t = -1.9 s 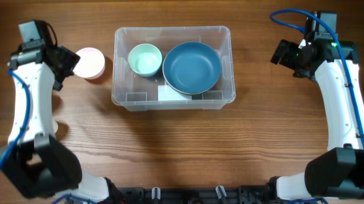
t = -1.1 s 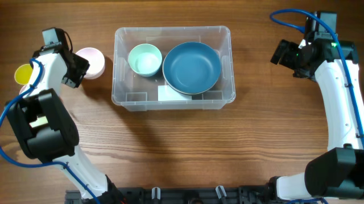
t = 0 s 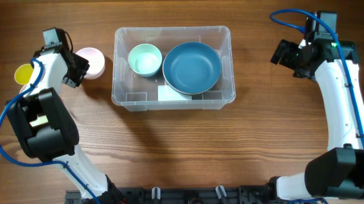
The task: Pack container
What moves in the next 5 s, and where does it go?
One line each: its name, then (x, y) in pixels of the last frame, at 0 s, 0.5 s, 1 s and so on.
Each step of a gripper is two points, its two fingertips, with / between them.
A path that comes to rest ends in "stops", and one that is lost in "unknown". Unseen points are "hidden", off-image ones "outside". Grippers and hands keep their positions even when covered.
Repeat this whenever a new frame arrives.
pale pink bowl: (90, 63) (89, 61) (69, 31) (143, 25) (154, 49) (147, 55) (144, 58) stops
robot's left gripper: (80, 80)/(85, 71) (85, 78)/(85, 78) (62, 49)/(62, 48) (128, 37)/(128, 37) (137, 58)/(137, 58) (132, 62)/(134, 61) (128, 62)/(136, 55) (76, 96)/(89, 88) (43, 107)/(57, 97) (45, 116)/(58, 105) (45, 116)/(58, 106)

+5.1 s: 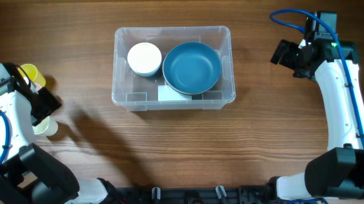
pale green cup: (42, 124) (42, 124) (45, 125) (75, 79) hidden hidden hidden (152, 84) stops
robot's left gripper: (44, 116)/(57, 106) (47, 121)/(59, 111) (55, 118)/(55, 118) (60, 68)/(60, 68) (139, 60)/(139, 60) (151, 74)/(151, 74) (158, 81)/(159, 81) (157, 78)/(162, 79) (96, 64)/(109, 63) (24, 93)/(47, 73) (31, 91)/(49, 80)

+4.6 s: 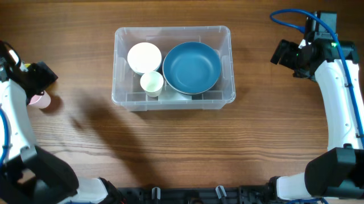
pink cup: (35, 96) (35, 96) (35, 97) (35, 97) hidden hidden hidden (152, 82) stops
robot's left gripper: (31, 93)/(51, 76) (33, 92)/(50, 81) (45, 93)/(51, 89) (47, 91)/(47, 91) (77, 53)/(77, 53) (144, 67)/(144, 67) (159, 75)/(159, 75) (153, 77)/(164, 81) (80, 57)/(111, 54) (21, 64)/(49, 55) (30, 78)/(53, 71)

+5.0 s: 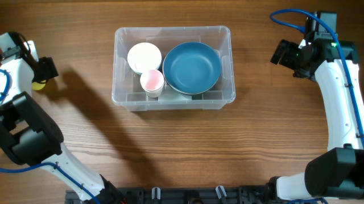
yellow cup: (30, 76) hidden hidden hidden hidden hidden (151, 79) stops
robot's left gripper: (30, 78)/(53, 71) (38, 76)/(41, 75) (39, 63)/(39, 63) (131, 46)/(131, 46) (161, 76)/(162, 76) (164, 78)/(164, 78) (143, 71)/(168, 78) (76, 56)/(108, 49) (47, 64)/(78, 51) stops
robot's right gripper: (277, 57)/(305, 71) (277, 57)/(305, 71) (277, 57)/(305, 71) (277, 57)/(305, 71) (277, 57)/(305, 71) (277, 57)/(305, 71) (277, 57)/(305, 71) (277, 57)/(305, 71) (277, 57)/(305, 71) (278, 57)/(306, 70) (285, 69)/(322, 76)

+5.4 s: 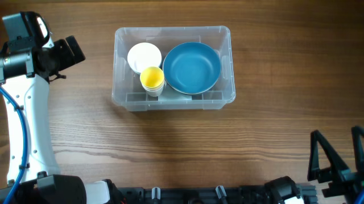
robot's left gripper: (47, 64)/(78, 51) (47, 64)/(78, 51) (47, 64)/(78, 51) (47, 64)/(78, 51) (47, 64)/(78, 51) (44, 62)/(75, 49) outside/(53, 154) (59, 149)/(101, 150) (93, 104)/(126, 110) (106, 108)/(134, 112) (104, 106)/(134, 113)
robot's right gripper: (315, 128)/(353, 126) (275, 103)/(316, 98) (255, 103)/(287, 98) (257, 104)/(288, 103) stops

